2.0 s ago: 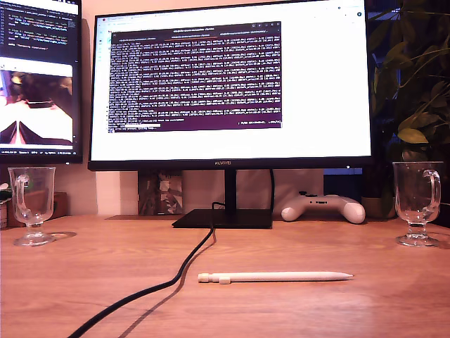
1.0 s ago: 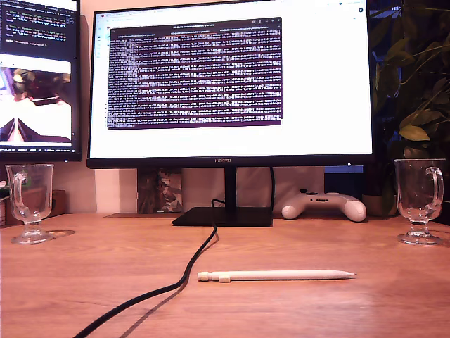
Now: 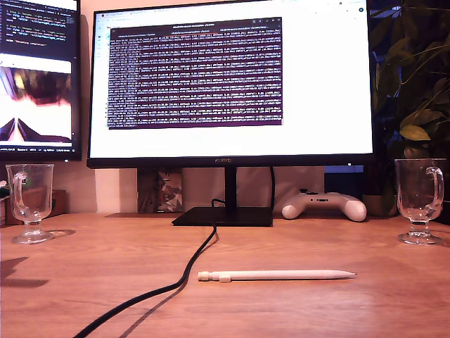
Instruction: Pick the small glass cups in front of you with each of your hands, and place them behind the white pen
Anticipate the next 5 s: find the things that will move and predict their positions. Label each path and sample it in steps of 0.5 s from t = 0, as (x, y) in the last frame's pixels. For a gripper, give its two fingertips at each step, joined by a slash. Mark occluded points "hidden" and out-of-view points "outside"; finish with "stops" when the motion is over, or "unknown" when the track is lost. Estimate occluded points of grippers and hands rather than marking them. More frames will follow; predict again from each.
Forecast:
left gripper: outside outside outside outside outside (6, 110)/(22, 104) (16, 139)/(38, 133) (10, 161)/(37, 156) (7, 174)/(35, 170) (12, 187)/(36, 186) (18, 188)/(34, 189)
right gripper: outside outside (430, 165)/(449, 168) (421, 192)/(449, 194) (420, 189)/(442, 191) (419, 186)/(435, 188) stops

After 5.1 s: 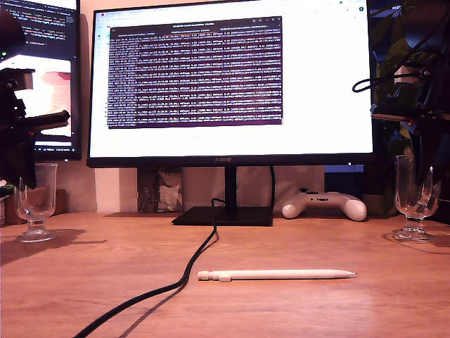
clear glass cup with handle: (36, 201) (38, 202) (45, 170) (119, 161) (171, 143) (198, 159) (220, 184) (230, 198) (227, 202) stops
clear glass cup with handle: (416, 198) (394, 194) (394, 171) (344, 167) (315, 159) (306, 169) (301, 183) (296, 196) (294, 200) (293, 201) (295, 205)
left gripper: (20, 188)/(34, 189) (20, 187)/(34, 188) (25, 148)/(38, 148) (96, 137)/(105, 137) (151, 122)/(160, 120) (178, 133)/(189, 131) (200, 151)/(211, 150) (211, 170)/(221, 168) (209, 180)/(219, 179) (205, 182)/(215, 181) (205, 183)/(217, 182)
right gripper: (418, 185)/(432, 187) (397, 177)/(413, 177) (396, 144)/(411, 144) (347, 136)/(363, 133) (318, 129)/(335, 126) (308, 138)/(325, 136) (302, 152)/(318, 150) (297, 167)/(312, 165) (295, 175)/(311, 172) (295, 175)/(311, 173) (299, 177)/(317, 175)

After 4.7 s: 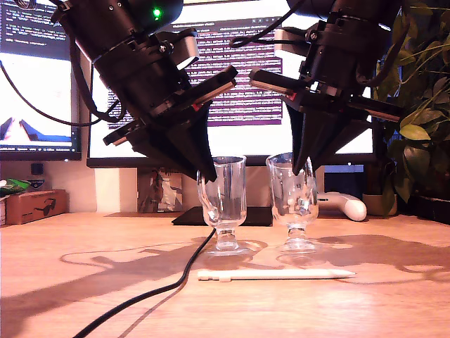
clear glass cup with handle: (223, 204) (227, 204) (231, 206) (231, 208) stops
clear glass cup with handle: (293, 201) (296, 208) stops
left gripper: (204, 182)/(214, 182) (206, 183)/(218, 182) (205, 184)/(219, 184) (207, 194)/(223, 192) (209, 204)/(226, 199) (195, 179)/(213, 174) (143, 143)/(152, 139) (78, 138)/(84, 133) (23, 132)/(30, 128) (1, 123)/(8, 118) outside
right gripper: (295, 175)/(311, 173) (302, 179)/(321, 177) (309, 184)/(330, 184) (309, 155)/(330, 157) (310, 125)/(331, 129) (317, 110)/(338, 115) (364, 107)/(375, 106) (407, 125)/(416, 124) (431, 138)/(441, 138) outside outside

